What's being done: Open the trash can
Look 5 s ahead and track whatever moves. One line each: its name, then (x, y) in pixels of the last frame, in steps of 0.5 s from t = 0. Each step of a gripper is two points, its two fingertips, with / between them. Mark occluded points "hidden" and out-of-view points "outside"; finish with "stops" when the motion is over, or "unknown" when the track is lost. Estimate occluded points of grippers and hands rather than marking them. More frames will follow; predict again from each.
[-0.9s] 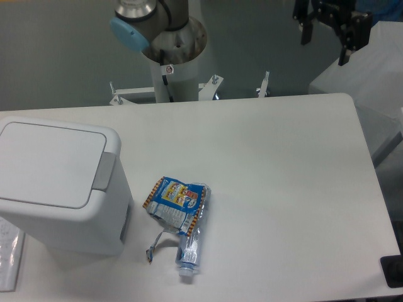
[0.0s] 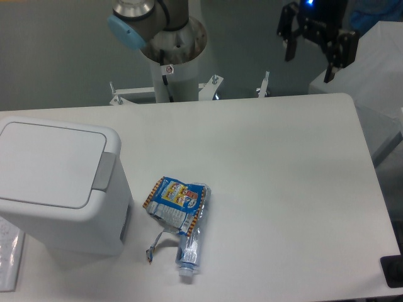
white trash can lid: (49, 164) (49, 164) (49, 164) (49, 164) (49, 164) (49, 164) (49, 164) (49, 164) (49, 164) (46, 162) (20, 141)
gripper: (328, 78)/(292, 58) (314, 105)/(273, 86) (279, 133)/(230, 122) (221, 161)/(170, 156) (174, 176)/(124, 169) (160, 186)/(110, 179) stops

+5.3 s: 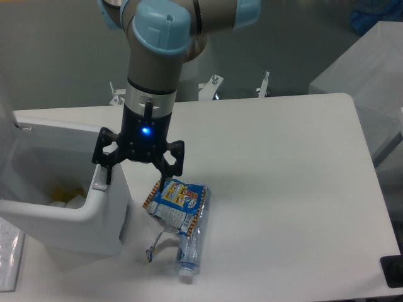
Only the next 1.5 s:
white trash can lid: (5, 129) (6, 140) stops
gripper: (158, 189)/(110, 182) (158, 188)/(107, 180) (232, 172)/(179, 173) (280, 149)/(233, 140)

